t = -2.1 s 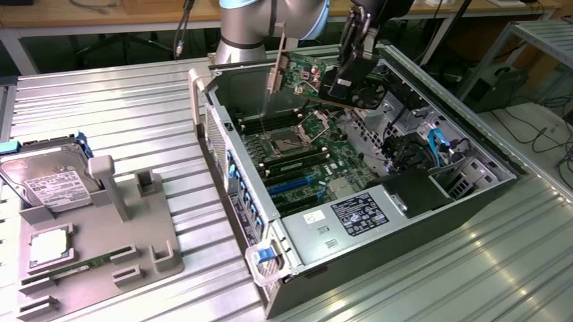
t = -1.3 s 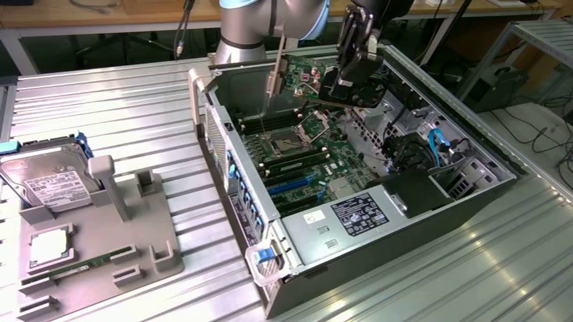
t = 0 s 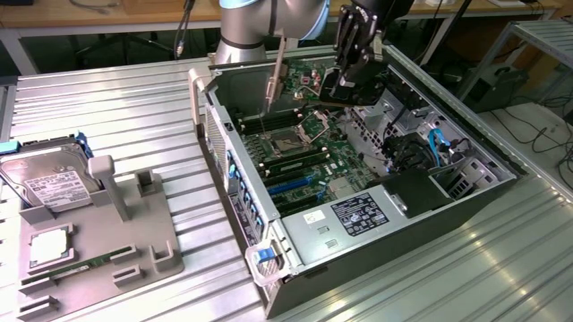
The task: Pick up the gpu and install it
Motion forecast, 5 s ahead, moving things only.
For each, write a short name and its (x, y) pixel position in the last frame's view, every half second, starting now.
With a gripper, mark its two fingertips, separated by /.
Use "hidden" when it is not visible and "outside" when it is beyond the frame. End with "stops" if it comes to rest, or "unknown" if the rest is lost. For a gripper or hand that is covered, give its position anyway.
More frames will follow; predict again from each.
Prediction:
green graphics card with black fan: (326, 80) (326, 81) (326, 82) (326, 83) (326, 83) (326, 83) (326, 84) (327, 85) (325, 90) (324, 94) (324, 96)
gripper: (336, 87)/(338, 95) (335, 87)/(338, 96) (335, 88)/(339, 96) (335, 88)/(339, 96) (335, 88)/(340, 96) (334, 88)/(340, 97) (334, 89)/(340, 97) (334, 90)/(340, 98) (333, 93)/(340, 101) (333, 96)/(339, 104) (332, 99)/(339, 106)

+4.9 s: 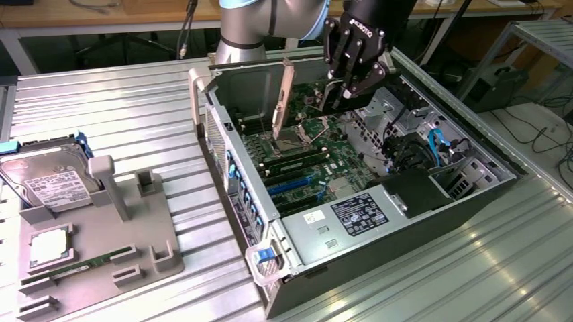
green graphics card with black fan: (324, 96) (324, 97) (324, 99) (323, 100) (322, 105) (321, 111) (319, 115) (317, 120) (314, 124) (312, 128) (310, 131)
gripper: (332, 98)/(339, 106) (332, 99)/(339, 107) (332, 100)/(339, 108) (331, 102)/(338, 110) (332, 106)/(339, 114) (333, 110)/(340, 118) (331, 116)/(337, 124) (329, 121)/(334, 129) (325, 124)/(330, 132) (320, 130)/(325, 137) (318, 133)/(323, 141)

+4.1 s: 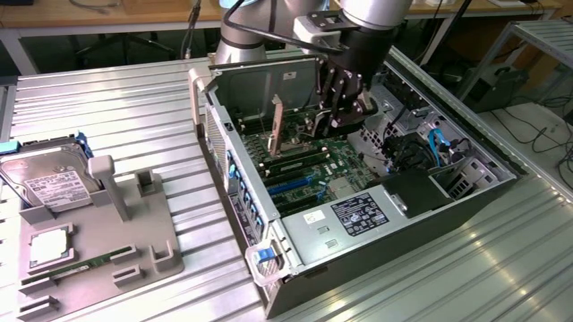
green graphics card with black fan: (313, 125) (311, 129) (309, 132) (307, 135) (305, 138) (304, 140) (304, 141) (304, 142) stops
gripper: (323, 126)/(328, 134) (319, 130)/(325, 138) (318, 134)/(323, 142) (312, 139)/(317, 147) (312, 141)/(317, 149) (311, 142)/(316, 150) (311, 144)/(316, 152) stops

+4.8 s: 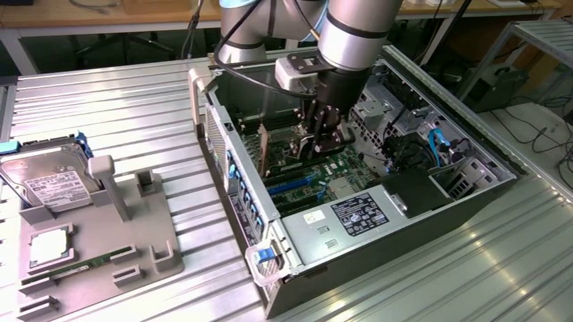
green graphics card with black fan: (303, 146) (303, 147) (303, 148) (303, 149) (303, 150) (302, 151) (301, 152) (300, 153) (300, 153) (297, 158) (292, 167)
gripper: (309, 148)/(314, 155) (309, 149)/(314, 156) (309, 150)/(314, 158) (309, 151)/(314, 158) (309, 152)/(314, 160) (308, 153)/(312, 161) (307, 154)/(312, 162) (307, 156)/(311, 163) (307, 156)/(311, 164) (305, 163)/(310, 171) (300, 168)/(304, 176)

